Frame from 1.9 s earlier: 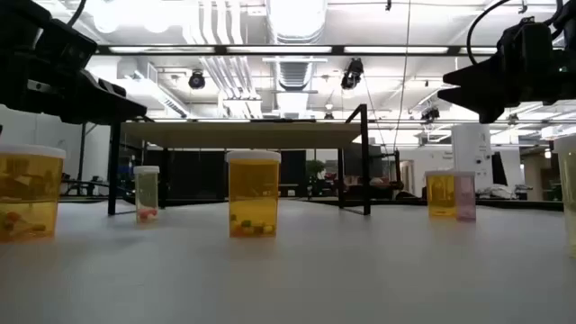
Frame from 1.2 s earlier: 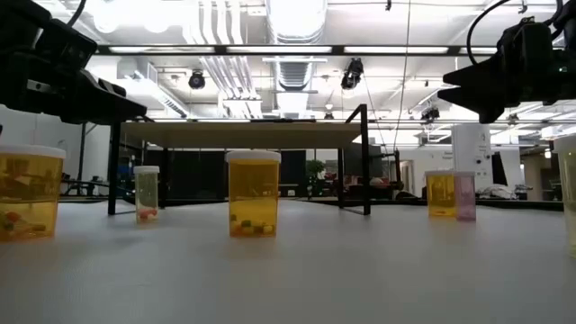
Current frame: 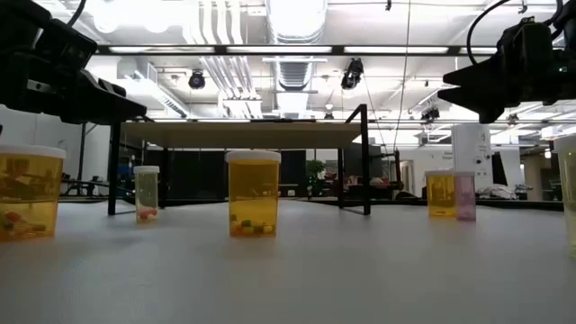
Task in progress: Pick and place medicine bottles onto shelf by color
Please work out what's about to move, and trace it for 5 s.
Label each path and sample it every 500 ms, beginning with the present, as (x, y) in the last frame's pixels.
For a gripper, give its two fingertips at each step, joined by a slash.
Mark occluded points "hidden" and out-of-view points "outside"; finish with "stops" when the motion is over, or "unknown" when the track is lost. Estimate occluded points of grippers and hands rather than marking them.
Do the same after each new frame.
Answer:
robot's left gripper: (140, 120)/(140, 120) (140, 120)/(140, 120) (140, 120)/(140, 120) (140, 120)/(140, 120) (140, 120)/(140, 120) (141, 118)/(141, 118) outside outside outside (211, 15)/(211, 15) (164, 97)/(164, 97)
robot's right gripper: (442, 97)/(437, 108) (442, 97)/(437, 109) (442, 97)/(437, 109) (442, 97)/(437, 108) (442, 97)/(437, 108) (442, 97)/(437, 108) (440, 70)/(436, 87) (446, 15)/(440, 35) (441, 29)/(436, 42) (441, 17)/(436, 35) (444, 7)/(438, 23)

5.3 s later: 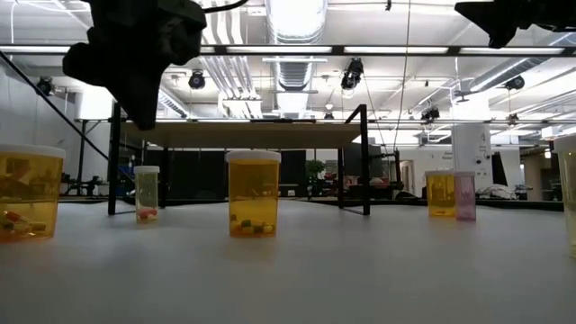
small clear pill bottle: (147, 194) (147, 194) (147, 194) (147, 194) (151, 192) (175, 152) (201, 91) (197, 89) (191, 107) (192, 114) (192, 119)
robot's left gripper: (143, 120)/(144, 120) (127, 147)/(150, 143) (133, 158)/(157, 153) (134, 166)/(157, 164) (141, 170)/(151, 170) (170, 132)/(179, 128) (194, 58)/(200, 54) (191, 88)/(196, 88) (184, 105)/(189, 105) (186, 108)/(192, 108) (185, 113)/(192, 113)
robot's right gripper: (444, 7)/(438, 23) (444, 12)/(437, 27) (444, 12)/(437, 27) (444, 13)/(437, 27) (444, 14)/(437, 28) (444, 15)/(437, 29) stops

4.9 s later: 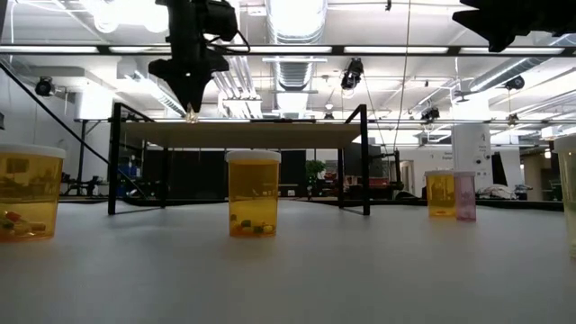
tall amber pill bottle: (253, 193) (253, 193) (253, 193) (253, 193) (253, 193) (253, 193) (253, 193) (253, 193) (253, 187) (252, 177) (253, 65)
robot's left gripper: (186, 112)/(192, 112) (183, 113)/(193, 113) (186, 79)/(195, 76) outside outside outside outside stops
robot's right gripper: (443, 19)/(437, 32) (443, 19)/(437, 32) (434, 10)/(426, 23) outside outside outside/(310, 15) (291, 34)/(286, 65) (278, 142)/(281, 148) (263, 164)/(266, 165) (267, 161)/(268, 162) (270, 12)/(273, 35)

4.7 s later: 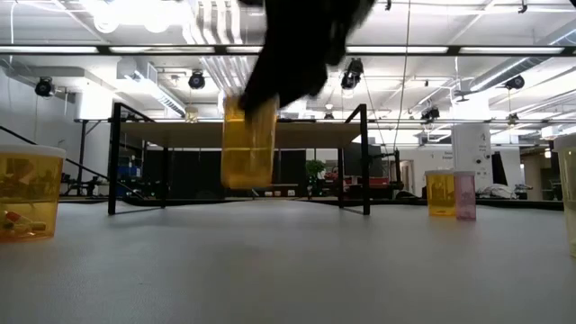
tall amber pill bottle: (248, 141) (256, 14) (268, 60) (265, 95) (261, 107) stops
robot's left gripper: outside outside outside outside outside outside outside outside outside outside (51, 100)/(64, 90)
robot's right gripper: (261, 99)/(263, 112) outside/(268, 10) (269, 43)/(276, 52) (265, 85)/(272, 89) (259, 97)/(267, 101) (258, 96)/(268, 101) (298, 55)/(305, 63) (354, 43)/(348, 56) outside/(374, 10) outside outside/(392, 5)

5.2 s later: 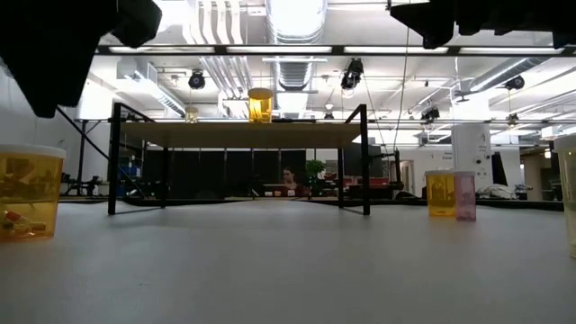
wide amber pill bottle: (25, 193) (24, 191) (23, 190) (37, 181) (107, 141) (178, 101) (210, 94) (216, 108) stops
robot's left gripper: (43, 104)/(62, 92) (25, 130)/(54, 117) (18, 155)/(41, 147) (29, 132)/(48, 120) (148, 44)/(156, 22) (200, 65)/(206, 57) (205, 94)/(213, 90) (211, 108)/(219, 104) (213, 108)/(222, 103) (211, 80)/(214, 75) (219, 95)/(220, 95)

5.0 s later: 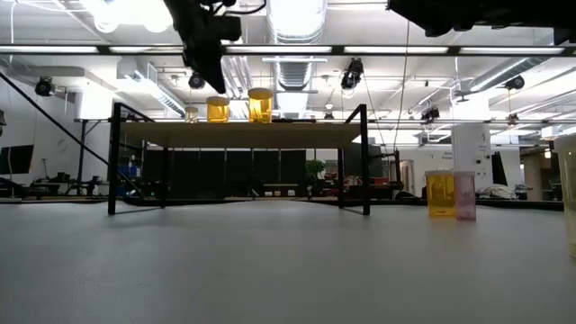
wide amber pill bottle: (218, 112) (227, 112) (236, 112) (245, 112) (253, 112) (255, 112) (255, 112) (258, 112) hidden hidden hidden
robot's left gripper: (219, 95)/(220, 95) (234, 97)/(234, 97) (229, 101)/(229, 101) (246, 102)/(246, 102) (252, 101)/(252, 101) (255, 79)/(256, 79) (230, 100)/(230, 100) (239, 113)/(239, 113) (240, 108)/(240, 108) (255, 14)/(255, 14) outside
robot's right gripper: outside/(390, 4) outside/(390, 4) outside/(390, 4) outside/(390, 5) outside/(390, 7) outside/(390, 7) outside/(390, 5) outside/(390, 6) outside/(390, 6) (400, 7)/(389, 34) (441, 66)/(452, 92)

